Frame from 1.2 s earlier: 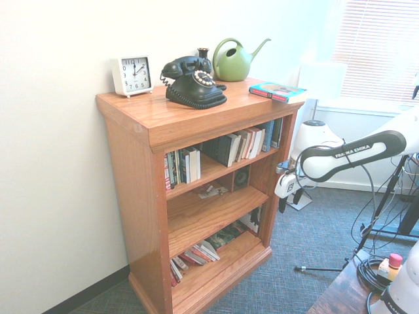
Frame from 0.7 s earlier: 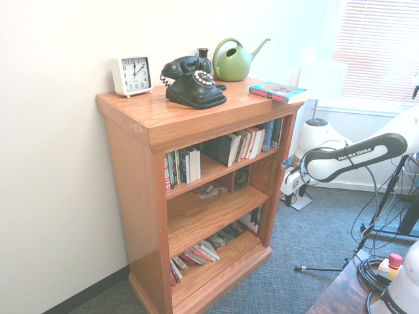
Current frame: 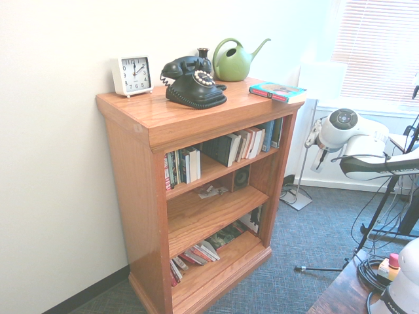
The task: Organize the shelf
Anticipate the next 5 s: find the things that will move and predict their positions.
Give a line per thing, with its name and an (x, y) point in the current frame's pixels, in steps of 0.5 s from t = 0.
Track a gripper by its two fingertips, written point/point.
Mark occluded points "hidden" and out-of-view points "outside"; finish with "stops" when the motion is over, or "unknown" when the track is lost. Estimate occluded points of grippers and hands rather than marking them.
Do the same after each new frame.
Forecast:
teal and red book: (278, 92) (278, 92) (278, 92) (278, 92) (278, 92) (278, 92) (278, 92) (278, 92) (279, 90) (290, 91) (309, 110)
robot gripper: (314, 165)/(321, 147) (309, 148)/(315, 129) (304, 131)/(309, 111) (299, 114)/(302, 94) (293, 111)/(297, 91) (287, 108)/(291, 88) (285, 106)/(288, 89) (285, 101)/(287, 93) (287, 98)/(289, 91) (299, 98)/(301, 92) (316, 118)/(320, 113)

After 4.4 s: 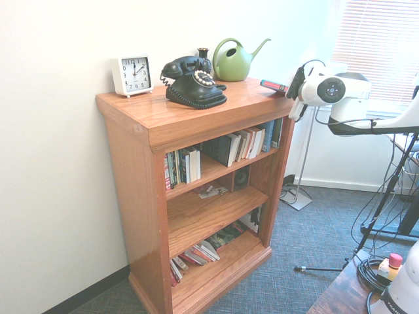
teal and red book: (287, 88) (305, 107) (323, 126) (296, 144) (275, 160) (255, 161) (235, 162) (222, 163) (216, 163) (211, 164) (209, 163)
robot gripper: (295, 94)/(297, 88) (313, 114)/(316, 109) (331, 135)/(335, 130) (304, 152)/(308, 148) (283, 167)/(287, 163) (262, 167)/(266, 164) (241, 168)/(246, 165) (227, 167)/(231, 164) (219, 167)/(224, 164) (213, 170)/(218, 167) (209, 170)/(214, 167)

